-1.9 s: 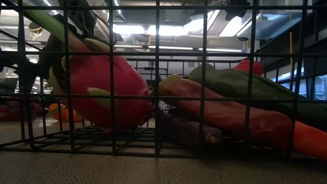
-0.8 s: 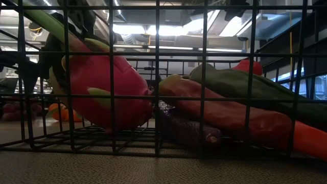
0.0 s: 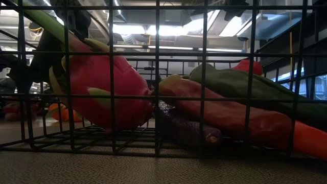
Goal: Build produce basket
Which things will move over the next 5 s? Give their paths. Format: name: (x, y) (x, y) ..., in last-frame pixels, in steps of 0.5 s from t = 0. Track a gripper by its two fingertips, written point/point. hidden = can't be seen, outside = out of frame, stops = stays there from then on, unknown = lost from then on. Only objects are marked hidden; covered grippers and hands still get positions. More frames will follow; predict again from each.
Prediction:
red grape bunch: (22, 110) (23, 110) (23, 110) (33, 102) (59, 81) (85, 60) (108, 15) (143, 7) (171, 26) (177, 47) (174, 54)
left gripper: (20, 110)/(28, 109) (20, 110)/(29, 109) (21, 110)/(31, 109) (33, 100)/(42, 99) (60, 75)/(69, 74) (88, 49)/(96, 49) (106, 2)/(117, 2) outside (175, 21)/(187, 21) (172, 29)/(185, 28) (167, 34)/(183, 33)

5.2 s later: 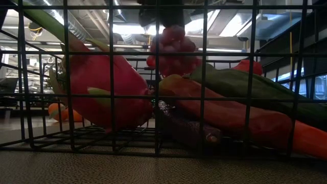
red grape bunch: (174, 55) (180, 64) stops
left gripper: (166, 34)/(182, 33) (144, 30)/(176, 40) (132, 10)/(148, 16) (86, 17)/(95, 15) (59, 43)/(75, 39) (82, 74)/(100, 74) (82, 95)/(101, 95) (82, 102)/(101, 102) (82, 103)/(101, 103) stops

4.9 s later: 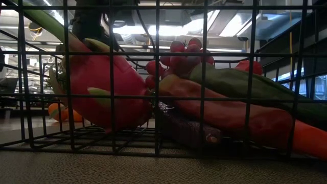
leafy tangerine cluster: (68, 112) (68, 112) (68, 112) (69, 112) (68, 112) (69, 112) (71, 112) hidden (115, 50) (131, 10) (130, 3)
left gripper: (81, 104)/(100, 104) (81, 107)/(99, 107) (81, 110)/(97, 110) (81, 112)/(93, 112) (82, 112)/(90, 112) (82, 112)/(89, 112) (82, 111)/(90, 111) (91, 97)/(98, 97) (106, 51)/(112, 51) outside outside

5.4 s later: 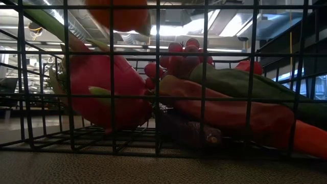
leafy tangerine cluster: (125, 6) (130, 18) (130, 18) (129, 20) (134, 25) (140, 56) (140, 75) stops

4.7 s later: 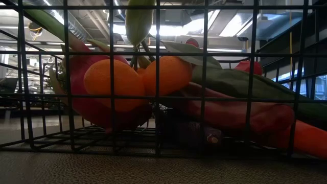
leafy tangerine cluster: hidden hidden hidden hidden hidden hidden hidden hidden hidden (84, 10) (80, 23)

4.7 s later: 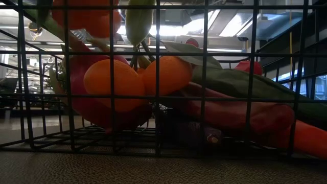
leafy tangerine cluster: (84, 10) (78, 31) (75, 44) stops
right gripper: outside outside outside outside outside outside (274, 21)/(296, 10) (267, 57)/(287, 51) (260, 96)/(278, 96) (262, 107)/(280, 107) (262, 107)/(280, 107)

